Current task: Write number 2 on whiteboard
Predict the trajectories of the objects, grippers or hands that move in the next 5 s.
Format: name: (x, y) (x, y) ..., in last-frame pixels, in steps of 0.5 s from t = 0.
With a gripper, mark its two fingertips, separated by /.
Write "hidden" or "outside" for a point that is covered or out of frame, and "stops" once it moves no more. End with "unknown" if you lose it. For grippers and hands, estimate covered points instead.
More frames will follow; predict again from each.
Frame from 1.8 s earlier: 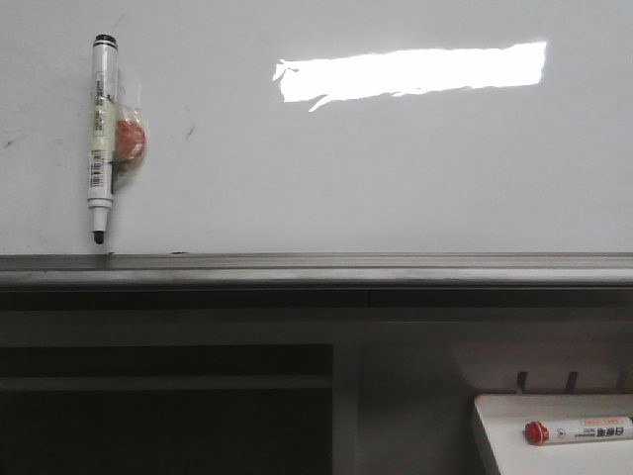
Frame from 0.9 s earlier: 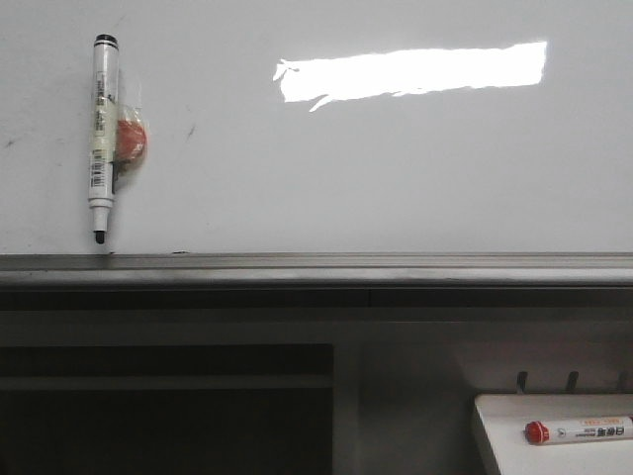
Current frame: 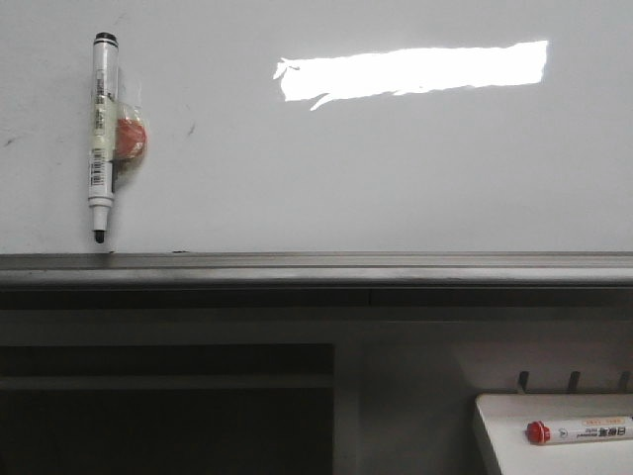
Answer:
black-tipped marker with taped red magnet: (106, 138) (106, 138) (106, 138) (106, 138) (142, 85) (179, 32) (179, 35) hidden (236, 12) (330, 13) (404, 30)
black robot gripper: outside outside (57, 85)/(20, 64) (113, 166)/(88, 86) (165, 107)/(139, 49) (203, 28)/(173, 8) (205, 29)/(175, 9) outside outside outside (408, 14)/(435, 4)

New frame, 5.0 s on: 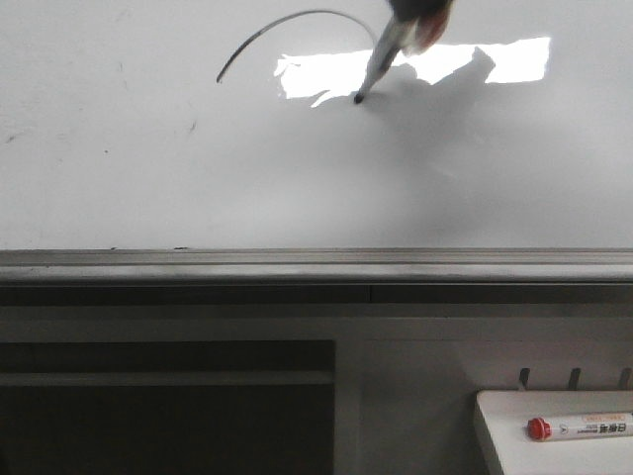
black-tipped marker with taped red magnet: (404, 30) (285, 144) (623, 142) hidden hidden hidden hidden (35, 4) (64, 15) (83, 22) (84, 20)
black robot gripper: (408, 14)/(435, 4) (257, 141)/(295, 131) outside outside outside outside outside outside (111, 30)/(79, 14) (122, 21)/(85, 8) outside

